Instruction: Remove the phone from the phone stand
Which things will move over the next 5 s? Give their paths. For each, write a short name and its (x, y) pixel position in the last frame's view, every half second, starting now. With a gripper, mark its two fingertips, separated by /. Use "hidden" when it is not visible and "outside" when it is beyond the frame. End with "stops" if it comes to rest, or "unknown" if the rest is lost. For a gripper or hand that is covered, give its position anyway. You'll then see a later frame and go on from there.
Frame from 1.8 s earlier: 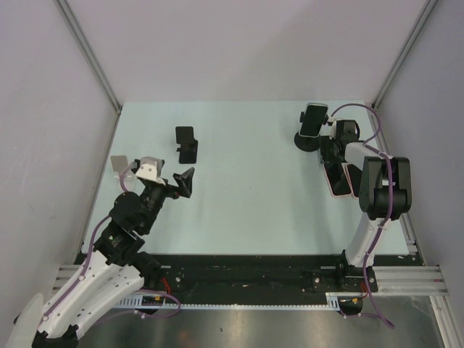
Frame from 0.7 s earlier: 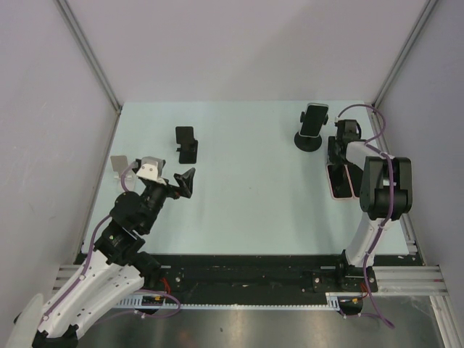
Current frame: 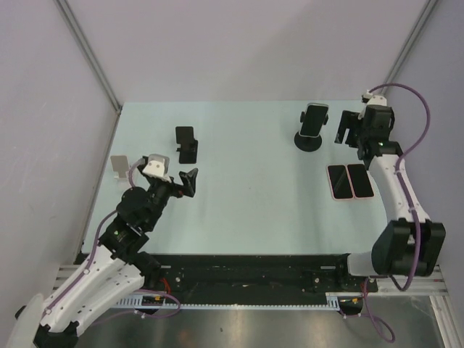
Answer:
black folding stand: (187, 145) (187, 145) (187, 145) (187, 145) (187, 146) (180, 155) (160, 171) (152, 176) (147, 178) stops
robot's left gripper: (169, 161)/(197, 168) (172, 154)/(199, 158) (170, 131)/(194, 130) (172, 128)/(194, 128) (176, 130)/(193, 132) (170, 138)/(188, 140) (148, 157)/(167, 158) (135, 164)/(154, 164) (136, 162)/(155, 163) stops
robot's right gripper: (341, 134)/(364, 138) (363, 141)/(395, 149) (361, 182)/(393, 189) (360, 185)/(391, 193) (359, 184)/(390, 192) (358, 184)/(390, 191) (355, 184)/(386, 190) (352, 184)/(383, 189) stops

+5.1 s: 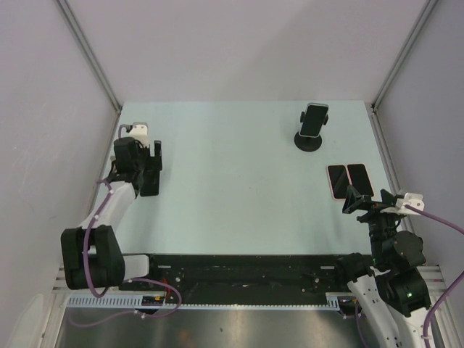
black round-base phone stand: (310, 134) (310, 134) (310, 134) (310, 134) (310, 134) (310, 134) (279, 152) (242, 181) (234, 195) stops
light blue-cased phone: (314, 120) (314, 120) (314, 120) (314, 120) (314, 120) (314, 120) (281, 141) (248, 172) (241, 183) stops
robot's left gripper: (132, 157)/(157, 157) (127, 143)/(155, 140) (165, 159)/(191, 166) (173, 160)/(199, 170) (174, 161)/(200, 171) (175, 161)/(200, 172) (176, 162)/(201, 173) (185, 164)/(208, 178) (210, 178)/(224, 203) (215, 181)/(227, 207) (219, 168)/(228, 194)
robot's right gripper: (351, 185)/(382, 189) (335, 174)/(365, 176) (311, 142)/(338, 144) (310, 110)/(336, 112) (307, 106)/(331, 108) (306, 109)/(327, 110) (286, 121)/(306, 116) (239, 171)/(248, 154) (234, 186)/(238, 167) (240, 184)/(247, 158) (268, 193)/(283, 168)

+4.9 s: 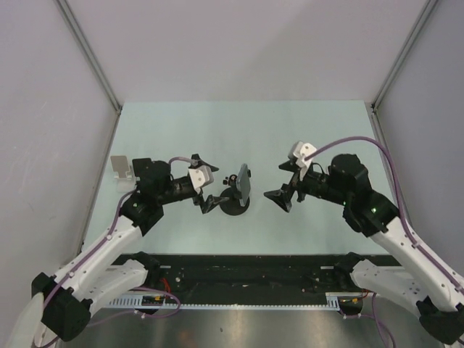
black round-base phone stand: (235, 196) (235, 196) (235, 196) (236, 200) (236, 204) (233, 207) (233, 207) (231, 207) (228, 208) stops
robot's left gripper: (219, 170)/(228, 197) (230, 162)/(234, 184) (237, 173)/(238, 188) (244, 181)/(245, 188) (238, 189)/(242, 195) (232, 190)/(238, 194) (233, 189)/(238, 194) (230, 190)/(236, 194) (229, 191)/(235, 195) (225, 190)/(231, 194) (224, 191)/(231, 196)
robot's right gripper: (265, 192)/(279, 166) (278, 196)/(298, 179) (278, 193)/(298, 178) (276, 192)/(296, 178) (260, 197)/(279, 183) (241, 190)/(260, 178) (242, 187)/(250, 182) (246, 189)/(246, 189) (243, 191)/(249, 187) (235, 182)/(249, 174) (232, 181)/(237, 178)

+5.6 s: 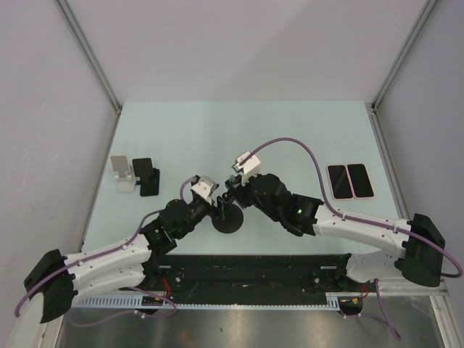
light blue-cased phone: (236, 191) (239, 193) (243, 194) stops
robot's left gripper: (219, 185)/(235, 196) (228, 189)/(239, 201) (237, 197)/(241, 203) (235, 197)/(240, 202) (234, 197)/(239, 202) (234, 197)/(240, 202) stops
robot's right gripper: (235, 184)/(236, 183) (238, 187)/(239, 186) (241, 188)/(242, 187) (239, 190)/(257, 177) (236, 193)/(250, 183) (237, 192)/(247, 184) (240, 190)/(245, 186) (240, 190)/(241, 189) (244, 195)/(246, 194) (249, 194)/(251, 193) (250, 192)/(252, 191)

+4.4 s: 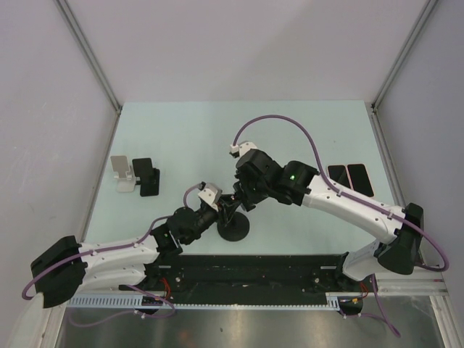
robot's right gripper: (248, 194)/(250, 193) (250, 193)/(252, 192) (247, 193)/(248, 192) (245, 197)/(247, 195) (244, 195)/(245, 194) (245, 195)/(247, 193) (244, 195)/(245, 194) (245, 196)/(246, 195) (244, 195)/(257, 185) (241, 193)/(253, 184) (238, 190)/(248, 182)

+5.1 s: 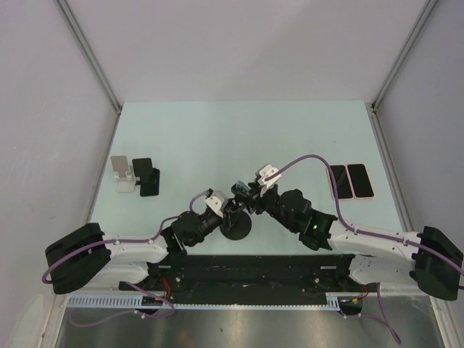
black round-base phone stand: (236, 217) (236, 220) (236, 224) (237, 224) (241, 219) (249, 212) (249, 210) (244, 199) stops
light blue-cased phone: (246, 196) (247, 199) (250, 202) (252, 203) (256, 199) (263, 193) (261, 193) (253, 189) (251, 190) stops
robot's left gripper: (239, 200)/(245, 205) (239, 200)/(245, 205) (241, 205)/(246, 210) (242, 205)/(247, 210) (229, 195)/(245, 208) (225, 194)/(243, 208) (228, 193)/(245, 204) (217, 178)/(236, 184) (214, 176)/(235, 184) (215, 180)/(236, 189) (219, 184)/(239, 193)
robot's right gripper: (238, 191)/(248, 184) (242, 189)/(243, 188) (248, 198)/(249, 196) (252, 197)/(254, 197) (257, 193)/(258, 192) (256, 187)/(267, 183) (247, 192)/(267, 183) (240, 208)/(258, 195) (253, 190)/(273, 170) (242, 192)/(256, 168) (240, 194)/(255, 172)

